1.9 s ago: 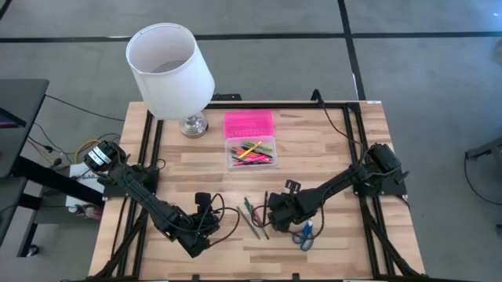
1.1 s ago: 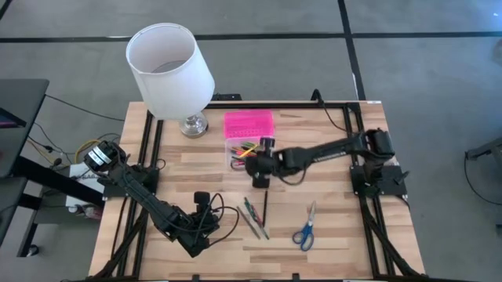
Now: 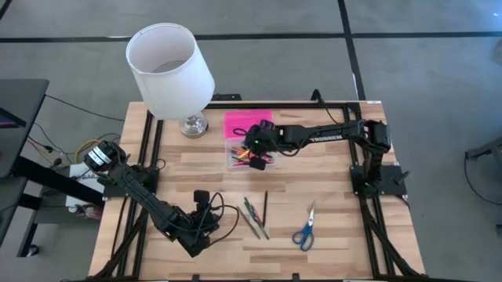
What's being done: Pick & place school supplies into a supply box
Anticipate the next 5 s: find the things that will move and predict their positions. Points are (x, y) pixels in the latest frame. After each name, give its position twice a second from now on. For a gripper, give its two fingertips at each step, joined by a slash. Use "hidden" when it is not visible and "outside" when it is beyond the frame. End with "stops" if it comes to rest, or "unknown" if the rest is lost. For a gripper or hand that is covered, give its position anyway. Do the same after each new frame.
robot's left gripper: (220, 209)/(220, 216) (220, 209)/(220, 216) (221, 208)/(221, 215) (230, 214)/(230, 221) (233, 209)/(232, 216) (236, 224)/(234, 231) (245, 221)/(241, 227) (249, 218)/(245, 223) (250, 218)/(246, 224) (243, 213)/(239, 218) (244, 218)/(242, 221)
robot's right gripper: (251, 146)/(252, 143) (250, 148)/(252, 141) (258, 156)/(259, 149) (276, 187)/(276, 180) (294, 200)/(296, 193) (297, 220)/(298, 212) (296, 212)/(298, 205) stops

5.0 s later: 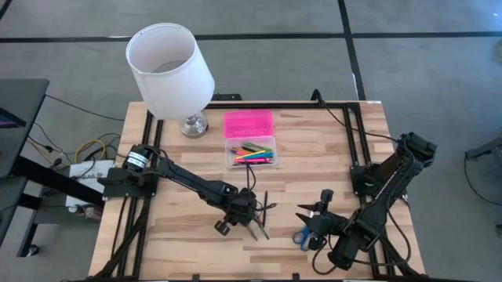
gray pen: (248, 223) (247, 222) hidden hidden hidden (252, 146) stops
robot's left gripper: (244, 218)/(242, 221) (240, 218)/(240, 219) (238, 216)/(237, 217) (242, 203)/(241, 204) (245, 158)/(245, 159) (247, 147)/(247, 148) (246, 144)/(246, 150) (237, 179)/(236, 185) (234, 204)/(233, 209) (233, 210)/(232, 215) (233, 209)/(232, 215)
robot's right gripper: (296, 213)/(298, 206) (297, 213)/(298, 206) (297, 212)/(299, 205) (298, 212)/(299, 205) (298, 212)/(299, 205) (298, 212)/(299, 205) (298, 212)/(299, 205) (302, 224)/(302, 217) (305, 244)/(302, 237) stops

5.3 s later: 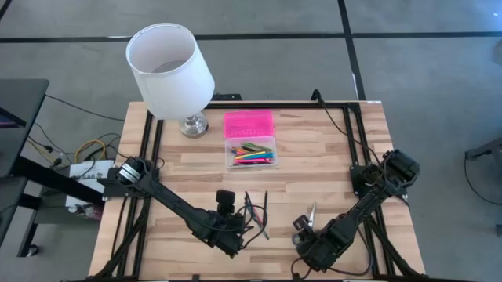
blue-handled scissors: (307, 229) (308, 230) (297, 219) (288, 208) (287, 205) (287, 205) hidden hidden hidden (252, 146) (250, 147)
robot's left gripper: (233, 209)/(232, 215) (232, 210)/(232, 216) (224, 210)/(224, 215) (221, 200)/(222, 205) (219, 199)/(219, 204) (219, 199)/(219, 204) (219, 199)/(219, 204) (218, 198)/(218, 203) (204, 196)/(205, 200) (198, 201)/(200, 205) (198, 201)/(199, 205)
robot's right gripper: (304, 246)/(301, 240) (303, 244)/(299, 238) (287, 222)/(286, 215) (282, 203)/(283, 198) (281, 201)/(282, 197) (281, 201)/(281, 197) (279, 199)/(279, 195) (273, 191)/(273, 187) (248, 160)/(248, 156) (236, 145)/(236, 141) (238, 147)/(239, 143)

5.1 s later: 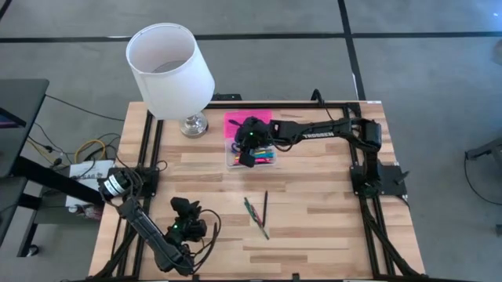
robot's left gripper: (198, 201)/(200, 205) (200, 201)/(202, 205) (218, 200)/(219, 204) (232, 197)/(232, 201) (242, 200)/(240, 205) (248, 204)/(245, 209) (249, 206)/(246, 210) (248, 207)/(245, 212) (244, 206)/(242, 211) stops
robot's right gripper: (237, 146)/(238, 142) (239, 149)/(241, 141) (260, 179)/(259, 171) (269, 197)/(267, 190) (279, 204)/(278, 196) (308, 213)/(309, 205) (318, 223)/(319, 215) (316, 222)/(317, 214) (314, 220)/(316, 212) (307, 208)/(309, 200) (303, 197)/(306, 190)

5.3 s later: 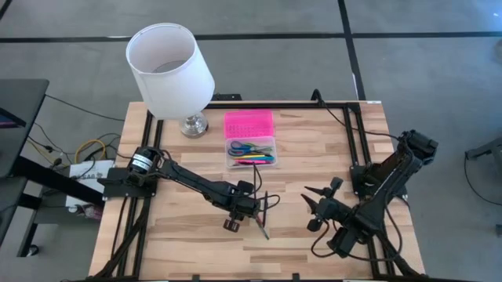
robot's left gripper: (242, 209)/(240, 214) (241, 211)/(240, 213) (237, 213)/(237, 214) (230, 213)/(230, 215) (235, 196)/(235, 198) (240, 160)/(240, 161) (244, 151)/(244, 154) (242, 160)/(241, 167) (238, 196)/(236, 202) (226, 217)/(224, 224) (217, 222)/(217, 230)
robot's right gripper: (301, 193)/(305, 187) (302, 193)/(305, 187) (302, 193)/(305, 187) (302, 193)/(305, 187) (302, 193)/(305, 187) (302, 193)/(305, 187) (302, 193)/(305, 187) (302, 193)/(305, 187) (288, 204)/(289, 198) (274, 215)/(271, 209) (267, 211)/(263, 205)

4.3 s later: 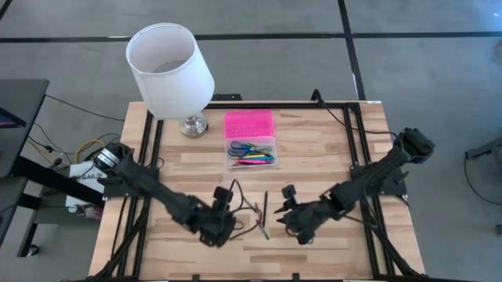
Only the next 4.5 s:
black pencil: (265, 208) (265, 208) (265, 208) (264, 208) (264, 207) (264, 204) (266, 202) (269, 201) (272, 200) (275, 201)
dark green crayon: (249, 204) (249, 204) (249, 204) (249, 205) (249, 205) (248, 204) (247, 204) (243, 203) (235, 198) (227, 193)
pink crayon: (258, 213) (258, 213) (258, 213) (257, 213) (256, 212) (255, 211) (252, 211) (243, 204) (233, 198) (226, 193)
green crayon: (263, 230) (263, 230) (263, 230) (260, 231) (253, 238) (246, 245) (244, 248) stops
robot's left gripper: (231, 212)/(228, 219) (220, 220)/(219, 227) (215, 223)/(215, 231) stops
robot's right gripper: (276, 219)/(274, 212) (269, 213)/(266, 207) (265, 211)/(261, 207) (265, 209)/(262, 204) (265, 207)/(262, 202) (269, 203)/(266, 198) (270, 204)/(269, 198) (271, 204)/(271, 201) (275, 202)/(275, 201) (275, 200)/(275, 199)

